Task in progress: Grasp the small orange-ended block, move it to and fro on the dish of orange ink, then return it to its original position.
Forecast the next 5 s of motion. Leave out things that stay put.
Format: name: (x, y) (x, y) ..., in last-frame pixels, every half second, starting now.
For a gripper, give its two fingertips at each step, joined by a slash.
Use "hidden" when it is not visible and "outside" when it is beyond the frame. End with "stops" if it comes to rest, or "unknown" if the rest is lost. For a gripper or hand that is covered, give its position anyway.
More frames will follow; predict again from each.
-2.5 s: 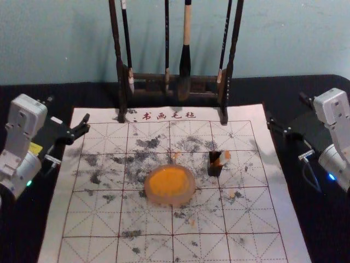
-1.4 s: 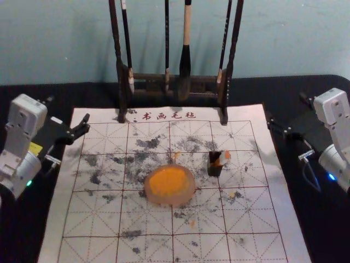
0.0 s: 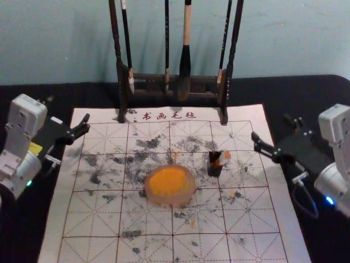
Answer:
small orange-ended block: (221, 160) (221, 160) (221, 160) (221, 160) (221, 160) (222, 160) (223, 159) (224, 159) (221, 154) (221, 142) (217, 137)
robot's right gripper: (253, 133)/(284, 115) (226, 153)/(255, 133) (217, 159)/(248, 144) (212, 162)/(242, 147) (211, 162)/(241, 147) (216, 159)/(236, 149) (224, 156)/(230, 153) (225, 156)/(229, 154) (223, 152)/(227, 150) (223, 137)/(228, 135) (220, 131)/(224, 128)

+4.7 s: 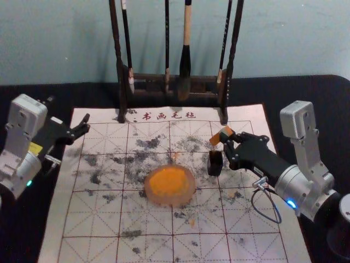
small orange-ended block: (221, 136) (214, 138) (199, 153) (185, 161) (180, 163) (175, 165) (170, 167) (174, 167) (178, 168) (180, 172) (180, 176)
robot's right gripper: (223, 133)/(227, 130) (215, 134)/(219, 131) (199, 150)/(202, 146) (186, 158)/(188, 153) (172, 158)/(174, 153) (169, 163)/(171, 159) (170, 163)/(172, 158) (173, 159)/(175, 154) (179, 164)/(181, 159) (182, 169)/(184, 164) (180, 173)/(183, 169)

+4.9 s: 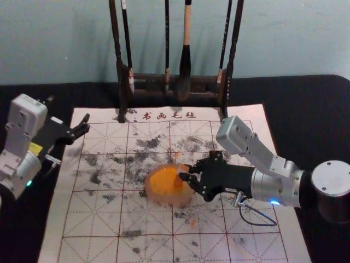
small orange-ended block: (181, 175) (175, 177) (168, 178) (163, 178) (162, 170) (168, 162) (174, 162) (179, 164) (181, 170) (182, 175) (173, 179)
robot's right gripper: (181, 173)/(183, 168) (176, 177)/(178, 172) (167, 179)/(169, 174) (162, 174)/(164, 170) (162, 167)/(164, 162) (169, 157)/(172, 152) (175, 157)/(177, 153) (181, 160)/(183, 156) (183, 165)/(186, 160) (183, 171)/(185, 166) (174, 175)/(176, 171)

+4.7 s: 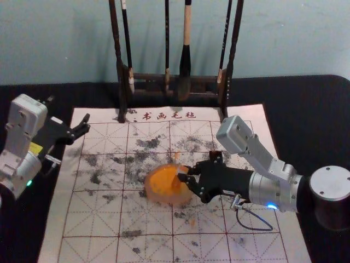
small orange-ended block: (179, 177) (170, 180) (165, 174) (167, 167) (175, 164) (179, 167) (179, 172) (176, 177) (169, 178) (166, 176) (167, 168)
robot's right gripper: (180, 173)/(182, 169) (170, 176)/(172, 171) (163, 172)/(166, 167) (167, 162)/(170, 157) (176, 160)/(179, 156) (182, 161)/(185, 157) (183, 168)/(185, 164) (178, 173)/(180, 168) (170, 175)/(172, 170) (165, 172)/(167, 168) (167, 164)/(170, 160)

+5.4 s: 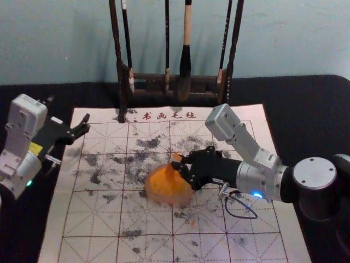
small orange-ended block: (173, 164) (178, 162) (187, 152) (211, 132) (220, 140) (223, 145) (222, 147) (220, 150) (221, 151) (222, 155) (222, 157)
robot's right gripper: (173, 162)/(176, 157) (178, 160)/(181, 156) (186, 150)/(189, 146) (213, 129)/(216, 125) (222, 137)/(226, 133) (224, 142)/(228, 138) (222, 144)/(226, 140) (221, 147)/(224, 143) (222, 148)/(225, 144) (223, 152)/(226, 148) (221, 155)/(225, 152)

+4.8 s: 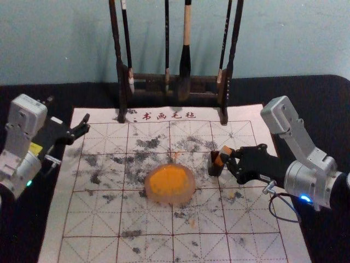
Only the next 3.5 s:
small orange-ended block: (223, 157) (220, 158) (219, 158) (218, 161) stops
robot's right gripper: (223, 154)/(226, 150) (220, 156)/(224, 152) (219, 156)/(224, 151) (213, 161)/(228, 146) (210, 165)/(233, 142) (210, 150)/(235, 129) (240, 116)/(273, 103) (246, 134)/(279, 123)

